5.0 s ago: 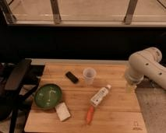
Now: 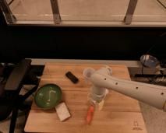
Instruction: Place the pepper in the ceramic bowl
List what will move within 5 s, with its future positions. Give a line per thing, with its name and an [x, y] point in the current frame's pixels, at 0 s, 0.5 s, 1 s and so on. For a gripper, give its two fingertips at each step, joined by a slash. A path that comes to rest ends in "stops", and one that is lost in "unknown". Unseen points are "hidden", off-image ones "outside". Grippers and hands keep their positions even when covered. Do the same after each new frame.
robot's right gripper: [99, 111]/[88, 100] [98, 112]/[87, 102] [97, 113]/[86, 103] [96, 113]/[85, 102] [94, 111]/[86, 103] [94, 111]/[86, 103] [96, 112]/[84, 101] [96, 108]/[79, 102] [97, 112]/[80, 106] [99, 120]/[81, 113] [97, 115]/[80, 109]

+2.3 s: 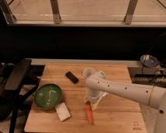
robot's right gripper: [94, 111]/[86, 103] [94, 111]/[85, 102] [96, 108]/[80, 100] [97, 110]/[80, 104] [99, 116]/[81, 109] [98, 117]/[81, 110] [97, 117]/[80, 110] stops

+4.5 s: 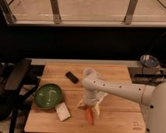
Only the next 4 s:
orange-red pepper: [90, 114] [90, 114] [90, 114] [86, 112] [82, 110] [79, 108] [75, 106] [71, 104] [67, 102]
robot's right gripper: [97, 116]/[80, 109] [97, 116]/[80, 109] [95, 116]/[82, 110] [89, 113]/[87, 112] [89, 112]/[88, 112] [87, 113]/[86, 112] [82, 107]/[81, 107] [76, 103]/[75, 103] [68, 100]/[67, 100]

